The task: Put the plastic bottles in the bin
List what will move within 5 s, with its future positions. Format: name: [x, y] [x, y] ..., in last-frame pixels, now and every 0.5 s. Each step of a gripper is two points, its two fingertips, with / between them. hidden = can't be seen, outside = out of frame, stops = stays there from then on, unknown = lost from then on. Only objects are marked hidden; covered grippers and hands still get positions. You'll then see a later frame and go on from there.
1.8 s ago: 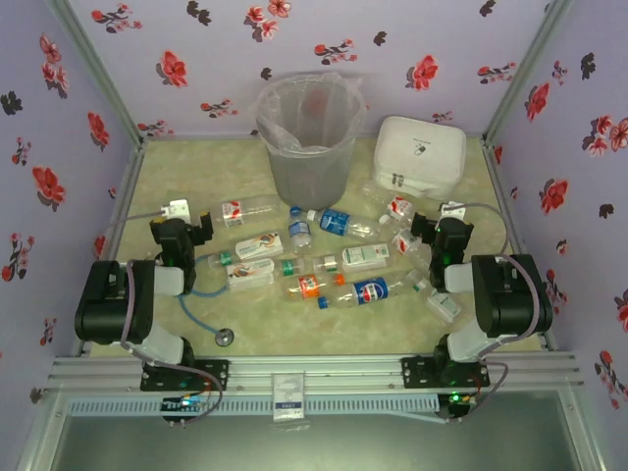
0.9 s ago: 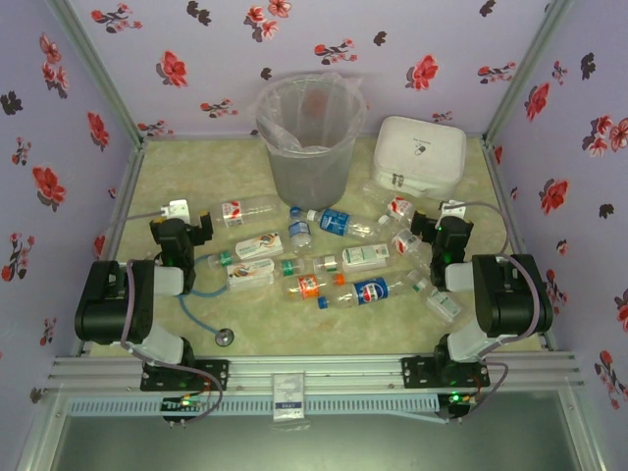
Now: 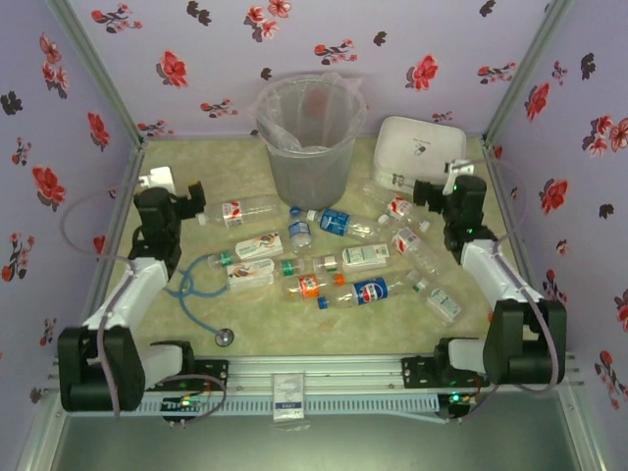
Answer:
clear bottle with red label: [392, 204] [392, 204] [392, 204] [396, 194] [402, 131] [330, 71] [303, 106] hidden hidden hidden hidden
robot's left gripper: [154, 191]/[192, 184] [195, 226]/[230, 223] [198, 235]/[232, 231] [200, 233]/[233, 228] [204, 234]/[237, 228] [206, 236]/[238, 230] [200, 229]/[234, 224] [195, 221]/[232, 220] [198, 210]/[233, 218] [216, 194]/[244, 211] [227, 203]/[248, 218]
robot's right gripper: [425, 183]/[460, 186] [398, 205]/[425, 196] [382, 213]/[405, 203] [391, 201]/[407, 193] [395, 142]/[410, 137] [324, 82]/[338, 78] [300, 116]/[314, 111] [293, 118]/[318, 110] [290, 102]/[318, 94] [370, 158]/[402, 150] [389, 241]/[418, 241]

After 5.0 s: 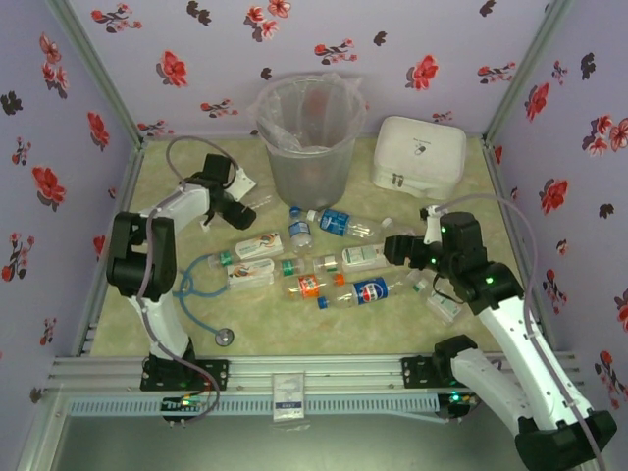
clear bottle with red label: [241, 208] [237, 204] [197, 158] [231, 100] [274, 88] [291, 110] [307, 132] hidden hidden hidden hidden
clear bottle with red label: [418, 252] [418, 252] [418, 252] [418, 252] [418, 252] [418, 252] [418, 252] [418, 252] [418, 252] [420, 250] [426, 221]
robot's left gripper: [227, 203]/[248, 218] [228, 203]/[242, 213] [190, 170]/[207, 176] [216, 98]/[236, 104] [289, 80]/[304, 86] [302, 108]/[315, 113] [294, 117]/[318, 125] [282, 105]/[312, 116] [233, 148]/[271, 163] [216, 237]/[252, 243] [221, 237]/[256, 242]
robot's right gripper: [389, 241]/[418, 241] [393, 247]/[422, 251] [395, 250]/[424, 255] [396, 246]/[425, 251] [402, 254]/[432, 260] [404, 258]/[434, 264] [405, 259]/[436, 266] [412, 253]/[445, 257] [411, 251]/[440, 241] [402, 252]/[426, 243] [413, 232]/[430, 225]

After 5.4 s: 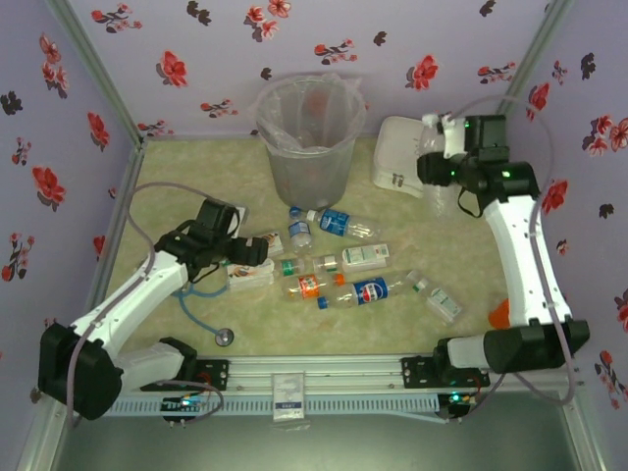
clear bottle with red label: [436, 168] [366, 91] [337, 94] [319, 127] [311, 143] stops
square tea bottle with green neck: [250, 249] [250, 249] [250, 249] [250, 249] [250, 249] [250, 249] [250, 247] [250, 244] [239, 224] [229, 170] [263, 107]
robot's left gripper: [226, 243]/[261, 248] [228, 245]/[262, 250] [229, 245]/[263, 252] [227, 248]/[262, 255] [232, 239]/[264, 252] [237, 231]/[265, 250] [243, 232]/[268, 250] [249, 232]/[266, 244] [243, 218]/[258, 227] [207, 163]/[227, 167] [255, 93]/[271, 91]
robot's right gripper: [424, 165]/[444, 163] [357, 84]/[373, 83] [323, 79]/[337, 78] [310, 116]/[333, 111] [315, 107]/[343, 98] [375, 160]/[409, 150] [401, 231]/[435, 226] [399, 247]/[432, 247] [398, 242]/[431, 243] [401, 235]/[433, 238] [401, 231]/[433, 235]

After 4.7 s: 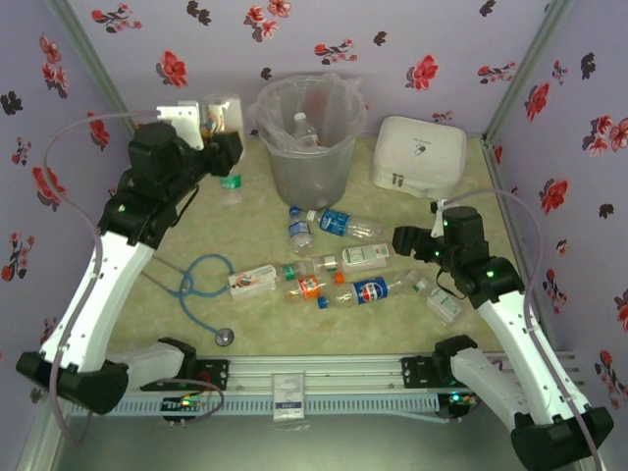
square tea bottle with green neck: [227, 142] [287, 83] [314, 103] [330, 115] hidden hidden hidden hidden hidden hidden hidden
blue-label bottle with white cap: [345, 224] [345, 224] [345, 224] [345, 224] [345, 224] [345, 224] [345, 225] [345, 226] [345, 224] [349, 217] [366, 213]
robot's left gripper: [217, 133]/[236, 133] [278, 74]/[293, 71] [324, 87]/[338, 85] [315, 108]/[346, 110] [301, 93]/[337, 100] [278, 105]/[308, 110] [237, 114]/[270, 113] [201, 156]/[237, 151] [213, 226]/[242, 216] [214, 229]/[242, 218] [216, 214]/[245, 203]
robot's right gripper: [401, 233]/[432, 237] [401, 230]/[433, 234] [400, 222]/[431, 227] [398, 223]/[429, 227] [392, 224]/[428, 221] [391, 226]/[426, 220] [379, 235]/[411, 222] [352, 236]/[372, 210] [340, 239]/[353, 219] [345, 231]/[354, 217] [370, 226]/[380, 212]

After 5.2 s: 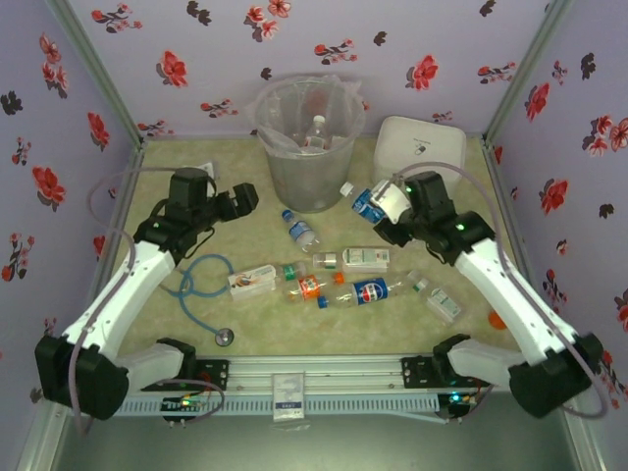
blue-label bottle with white cap: [376, 212] [391, 181] [357, 115] [311, 85] [281, 103] hidden hidden hidden hidden hidden hidden
square tea bottle with green neck: [262, 279] [262, 279] [262, 279] [262, 279] [262, 279] [262, 279] [262, 279] [262, 279] [267, 265] [271, 251] [276, 237]
robot's left gripper: [221, 202]/[251, 192] [231, 208]/[263, 204] [232, 242]/[265, 242] [234, 242]/[266, 242] [230, 246]/[263, 246] [228, 249]/[263, 249] [234, 258]/[268, 265] [241, 263]/[273, 277] [250, 268]/[277, 285] [257, 259]/[273, 269] [270, 230]/[288, 238]
robot's right gripper: [380, 224]/[391, 211] [392, 195]/[406, 184] [357, 128]/[370, 121] [304, 96]/[315, 92] [278, 114]/[294, 108] [275, 116]/[303, 104] [310, 95]/[341, 84] [377, 170]/[412, 164] [397, 205]/[431, 205] [392, 218]/[423, 220] [324, 216]/[346, 217]

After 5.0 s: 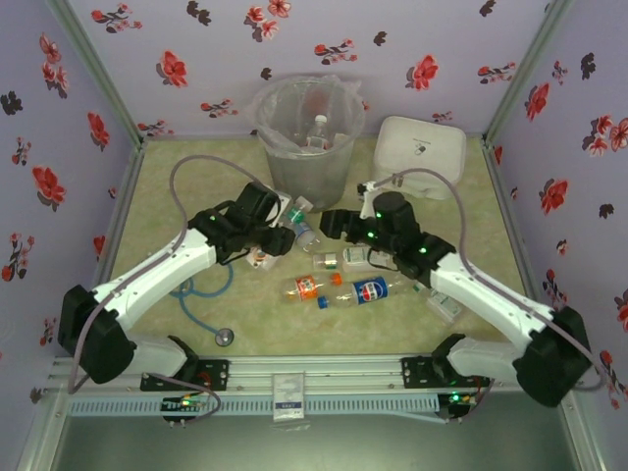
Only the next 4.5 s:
square tea bottle with green neck: [276, 237] [285, 228] [294, 218] [313, 178] [324, 123] [305, 121] [298, 127] [297, 131] hidden hidden
robot's left gripper: [270, 230]/[288, 238] [283, 232]/[301, 241] [280, 228]/[302, 238] [271, 237]/[300, 254] [258, 246]/[289, 253] [250, 251]/[282, 257] [249, 253]/[281, 259] [252, 253]/[283, 258] [252, 252]/[283, 256] [254, 239]/[287, 239]
robot's right gripper: [323, 216]/[345, 217] [305, 201]/[322, 202] [306, 198]/[315, 198] [344, 132]/[357, 131] [342, 86]/[356, 85] [312, 86]/[325, 84] [299, 99]/[311, 95] [295, 106]/[307, 101] [297, 114]/[314, 109] [308, 120]/[336, 110]

